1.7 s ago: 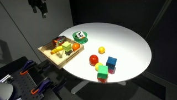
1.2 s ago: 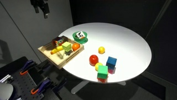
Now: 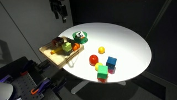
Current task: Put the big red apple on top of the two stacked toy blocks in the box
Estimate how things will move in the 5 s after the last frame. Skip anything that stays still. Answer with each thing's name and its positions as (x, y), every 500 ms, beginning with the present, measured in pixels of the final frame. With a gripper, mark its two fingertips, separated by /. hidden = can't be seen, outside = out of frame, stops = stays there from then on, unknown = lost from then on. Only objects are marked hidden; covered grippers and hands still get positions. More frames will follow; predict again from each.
gripper: (65, 23)/(58, 19) (70, 28)/(65, 23) (70, 34)/(66, 28) (69, 36)/(65, 30) (69, 36)/(65, 30) (76, 39)/(73, 32) (87, 41)/(84, 34) (94, 46)/(90, 39) (96, 51)/(92, 44) (96, 52)/(92, 45) (96, 53)/(92, 46)

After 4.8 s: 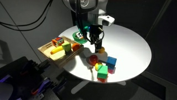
big red apple: (94, 60) (94, 60) (94, 60) (93, 60) (94, 60) (94, 60) (93, 59) (90, 54) (85, 48) (80, 42) (75, 39)
gripper: (96, 52)/(92, 45) (96, 55)/(92, 47) (97, 58)/(93, 50) (96, 60)/(92, 53) (95, 62)/(92, 55) (95, 62)/(92, 56) (94, 60)/(91, 54) (92, 55)/(88, 50) (88, 50)/(84, 45) (83, 42)/(77, 39) (77, 39)/(71, 36)

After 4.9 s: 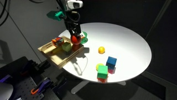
big red apple: (76, 39) (71, 40) (69, 40) (66, 41) stops
gripper: (78, 39)/(73, 36) (74, 39)/(68, 37) (71, 39)/(65, 37) (69, 40)/(63, 38) (68, 40)/(62, 39) (69, 40)/(61, 38) (69, 39)/(61, 37) (68, 36)/(61, 34) (67, 35)/(60, 32) (60, 35)/(54, 31) (53, 30)/(47, 27)

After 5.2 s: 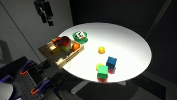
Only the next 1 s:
gripper: (51, 26)/(46, 23) (48, 17)/(42, 15) (46, 15)/(40, 12)

